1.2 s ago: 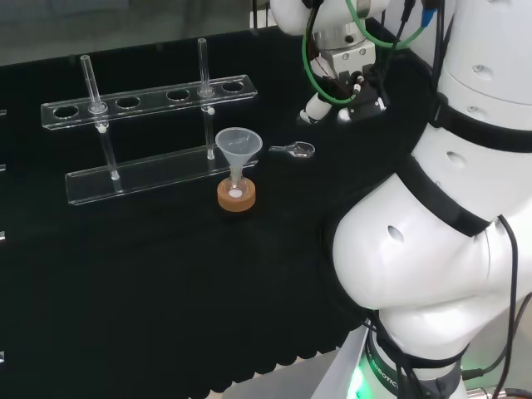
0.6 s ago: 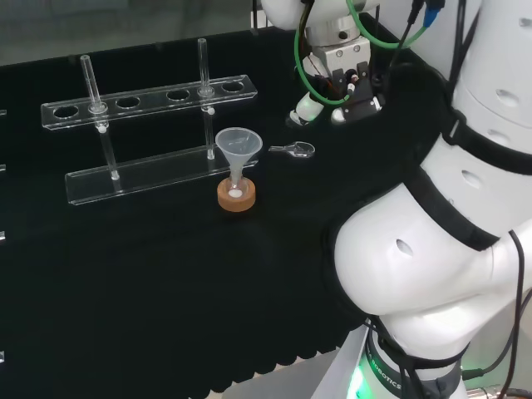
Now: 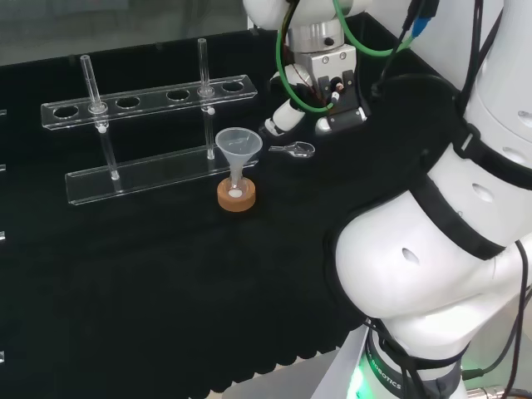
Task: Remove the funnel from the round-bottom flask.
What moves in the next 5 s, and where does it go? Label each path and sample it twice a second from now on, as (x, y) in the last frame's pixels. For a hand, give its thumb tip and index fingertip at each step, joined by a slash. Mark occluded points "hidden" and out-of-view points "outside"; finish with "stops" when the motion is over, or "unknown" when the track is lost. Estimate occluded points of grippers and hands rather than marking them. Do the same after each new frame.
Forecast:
translucent plastic funnel: (238, 151) (238, 151) (238, 151) (238, 151) (238, 151) (238, 151) (238, 151) (237, 151) (236, 150) (236, 146) (238, 131)
robot hand: (263, 133)/(271, 83) (250, 144)/(251, 91) (236, 155)/(231, 100) (226, 165)/(214, 108) (230, 172)/(213, 116) (232, 175)/(214, 119) (233, 174)/(217, 119) (233, 171)/(220, 121) (232, 165)/(223, 123) (233, 159)/(225, 117) (234, 144)/(226, 102)

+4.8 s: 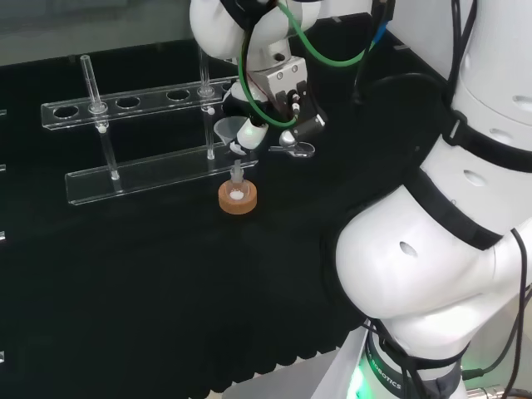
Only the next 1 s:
translucent plastic funnel: (237, 140) (240, 116) (242, 91)
robot hand: (234, 153)/(225, 111) (235, 130)/(227, 87) (237, 108)/(229, 63)

